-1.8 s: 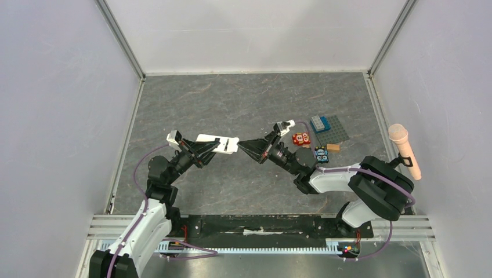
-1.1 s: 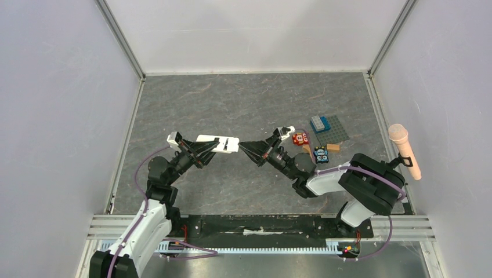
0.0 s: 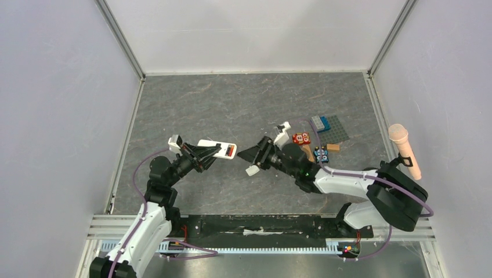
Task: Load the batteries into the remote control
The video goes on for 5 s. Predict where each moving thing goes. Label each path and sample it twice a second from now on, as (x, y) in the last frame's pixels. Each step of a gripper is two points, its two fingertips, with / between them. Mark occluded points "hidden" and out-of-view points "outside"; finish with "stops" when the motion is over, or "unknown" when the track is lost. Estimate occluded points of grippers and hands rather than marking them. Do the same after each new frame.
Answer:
white remote control: (217, 149) (215, 155) (214, 159) (214, 160) (214, 160) (214, 156) (214, 152) stops
white battery cover: (252, 170) (251, 171) (251, 171) hidden hidden (241, 156) (230, 156) (224, 154) (225, 149) stops
robot's left gripper: (220, 149)/(220, 147) (218, 158)/(219, 156) (218, 160)/(218, 158) (217, 162)/(218, 160) (217, 161)/(217, 159) (217, 157)/(218, 156) (219, 151)/(218, 150) stops
robot's right gripper: (238, 154)/(245, 157) (252, 173)/(260, 166) (252, 174)/(254, 164) (254, 174)/(255, 170) (254, 170)/(255, 170) (242, 158)/(243, 157) (232, 160)/(232, 160) (227, 152)/(227, 153) (229, 149)/(229, 149) stops

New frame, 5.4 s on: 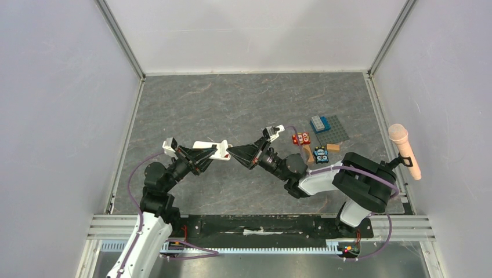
white battery cover: (224, 149) (228, 149) (229, 149) (230, 150) (232, 150) (233, 151) (233, 151) (233, 153) (228, 155) stops
robot's right gripper: (228, 149)/(227, 149) (232, 150)/(232, 150) (232, 149)/(232, 150) (237, 150)/(237, 150) (237, 152)/(237, 152) (236, 153)/(236, 154) (236, 154)/(235, 156) (232, 155)/(232, 156) (228, 158)/(229, 159) (231, 162)/(231, 162) (234, 160)/(235, 160)

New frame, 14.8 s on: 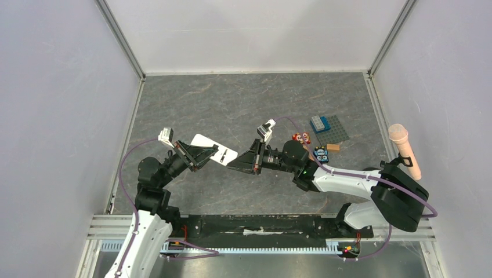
robot's right gripper: (227, 166)/(228, 167) (225, 166)/(225, 167) (222, 168)/(223, 169) (224, 164)/(225, 164) (226, 161)/(226, 162) (224, 159)/(225, 160) (223, 157)/(223, 158) (220, 155)/(222, 157) (222, 155)/(223, 156) (225, 158)/(226, 159) (229, 154)/(230, 155)

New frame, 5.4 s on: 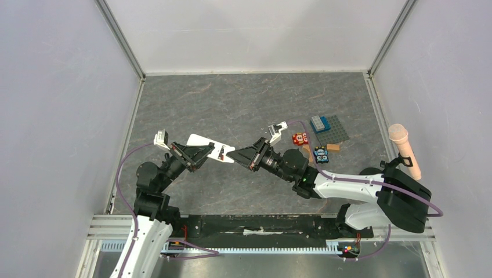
robot's left gripper: (213, 147)/(213, 146) (213, 146)/(212, 144) (212, 145)/(212, 144) (213, 145)/(212, 144) (212, 145)/(212, 144) (211, 146)/(210, 144) (210, 144)/(210, 143) (213, 146)/(212, 145) (214, 147)/(214, 145) (215, 149)/(214, 148) (222, 156)/(222, 155)
robot's right gripper: (228, 153)/(229, 153) (228, 151)/(229, 152) (229, 150)/(229, 150) (229, 146)/(229, 146) (224, 152)/(225, 152) (230, 150)/(230, 151) (225, 147)/(226, 149) (222, 148)/(224, 151) (219, 149)/(221, 152) (226, 150)/(233, 157) (235, 160)/(243, 153)

